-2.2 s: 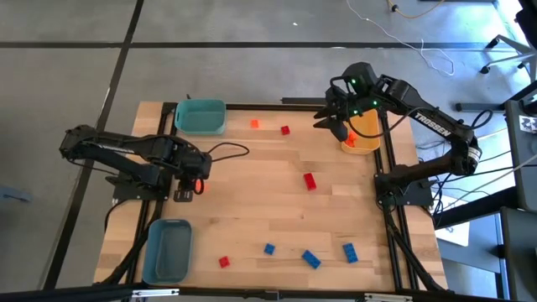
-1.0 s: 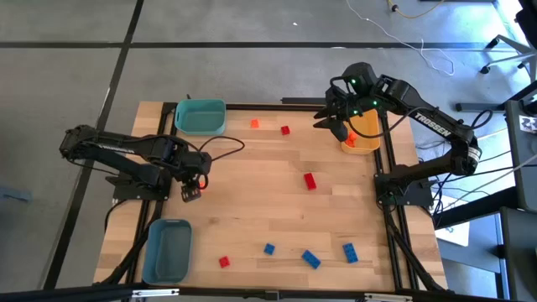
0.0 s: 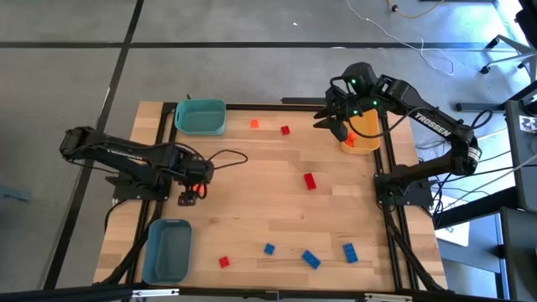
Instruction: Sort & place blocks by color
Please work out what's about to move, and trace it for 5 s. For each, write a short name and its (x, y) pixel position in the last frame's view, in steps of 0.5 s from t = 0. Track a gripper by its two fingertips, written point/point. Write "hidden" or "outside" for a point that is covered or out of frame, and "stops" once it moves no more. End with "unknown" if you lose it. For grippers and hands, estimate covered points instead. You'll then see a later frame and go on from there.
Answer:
robot's left gripper: (198, 180)/(197, 196) (196, 180)/(210, 186) (197, 188)/(213, 181) (195, 187)/(207, 176) (191, 190)/(203, 179) (188, 191)/(200, 179) (186, 184)/(201, 177) stops

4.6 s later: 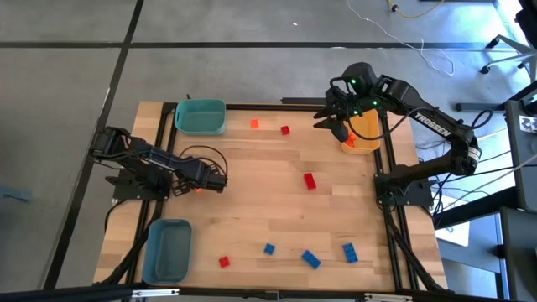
long orange block: (197, 185) (197, 185) (198, 183) (218, 170) (250, 149) (266, 147) (268, 147) (273, 150) (274, 153) stops
robot's left gripper: (187, 186)/(200, 180) (190, 182)/(200, 178) (192, 182)/(199, 181) (216, 170)/(222, 172) (250, 146)/(254, 151) (271, 142)/(272, 147) (273, 142)/(274, 147) (280, 150)/(280, 154) stops
robot's right gripper: (313, 127)/(313, 118) (313, 127)/(313, 118) (313, 127)/(313, 119) (322, 129)/(321, 120) (325, 131)/(324, 122) (318, 135)/(316, 126) (292, 142)/(289, 130) (282, 150)/(278, 139) (285, 155)/(281, 144) (282, 156)/(278, 145) (277, 158)/(274, 150)

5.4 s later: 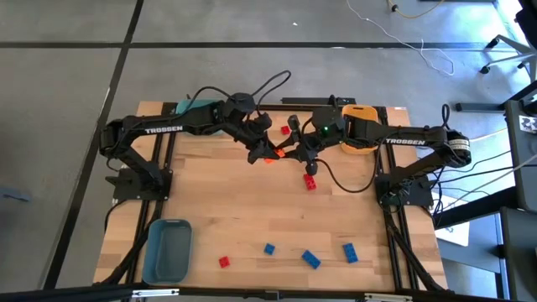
long orange block: (274, 155) (278, 153) (293, 126) (329, 136) (350, 141) (350, 140) (348, 139) (346, 138) hidden hidden hidden
robot's left gripper: (280, 151)/(280, 155) (275, 146)/(276, 153) (266, 127)/(270, 134) (266, 127)/(269, 135) (266, 127)/(269, 135) (266, 127)/(269, 135) (261, 127)/(264, 135) (249, 112)/(255, 120) (250, 117)/(255, 124) (254, 122)/(257, 130) (250, 123)/(253, 132)
robot's right gripper: (277, 157)/(275, 152) (280, 155)/(278, 150) (296, 128)/(297, 122) (349, 119)/(354, 117) (360, 138)/(365, 136) (358, 139)/(364, 137) (353, 138)/(363, 134) (337, 117)/(346, 112) (323, 142)/(330, 137) (313, 163)/(322, 159) (308, 177)/(317, 172)

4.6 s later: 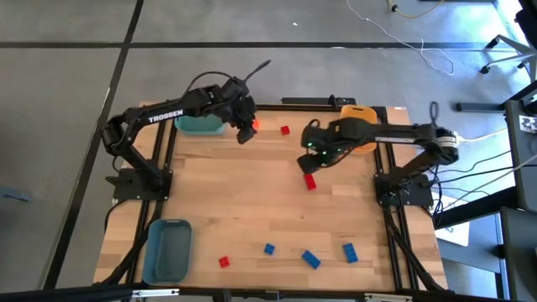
robot's left gripper: (254, 124)/(257, 132) (249, 120)/(251, 130) (243, 113)/(246, 123) (243, 113)/(246, 123) (238, 118)/(241, 127) (233, 125)/(235, 135) (240, 125)/(243, 134) (249, 125)/(253, 129) (260, 131)/(261, 134) (264, 129)/(267, 133) (268, 129)/(270, 133)
robot's right gripper: (311, 167)/(320, 163) (307, 178)/(316, 173) (307, 182)/(315, 177) (304, 185)/(311, 179) (303, 182)/(307, 177) (289, 168)/(292, 161) (280, 139)/(282, 131) (276, 139)/(278, 131) (271, 138)/(273, 129) (271, 138)/(272, 130) (265, 138)/(267, 130)

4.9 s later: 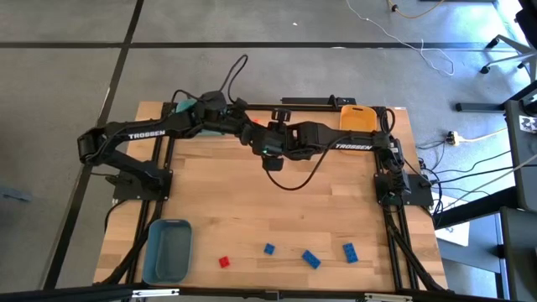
long red block: hidden hidden hidden hidden (227, 112) hidden hidden hidden (213, 123) (213, 123) hidden
robot's left gripper: (267, 129)/(270, 133) (269, 130)/(270, 132) (268, 131)/(269, 133) (255, 122)/(257, 124) (216, 108)/(220, 109) (213, 112)/(217, 113) (214, 120)/(218, 122) (212, 120)/(219, 123) (211, 104)/(219, 107) (213, 104)/(220, 108) (215, 108)/(222, 112)
robot's right gripper: (266, 138)/(267, 130) (266, 138)/(267, 130) (264, 140)/(268, 125) (269, 131)/(273, 117) (278, 126)/(283, 113) (278, 124)/(284, 112) (278, 126)/(284, 113) (277, 127)/(283, 114) (276, 132)/(282, 119) (280, 116)/(290, 108) (280, 124)/(289, 118)

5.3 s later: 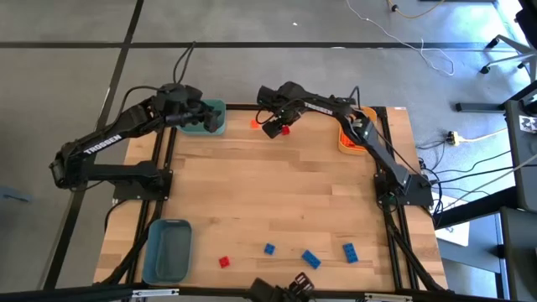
small red block: (285, 130) (285, 130) (285, 130) (285, 130) (285, 131) (285, 131) (282, 134) (277, 139) (272, 143) hidden hidden
robot's left gripper: (215, 107)/(221, 111) (215, 107)/(221, 111) (215, 107)/(221, 111) (215, 108)/(222, 112) (216, 109)/(222, 113) (216, 109)/(222, 113) (216, 109)/(222, 113) (215, 108)/(222, 113) (216, 109)/(222, 113) (210, 121)/(216, 125) (197, 131)/(204, 135)
robot's right gripper: (281, 130)/(289, 124) (281, 130)/(290, 124) (280, 130)/(289, 125) (279, 131)/(288, 127) (281, 133)/(289, 129) (281, 132)/(287, 129) (280, 133)/(285, 131) (276, 141)/(280, 139) (261, 143)/(264, 140) (254, 144)/(256, 140) (236, 138)/(238, 134)

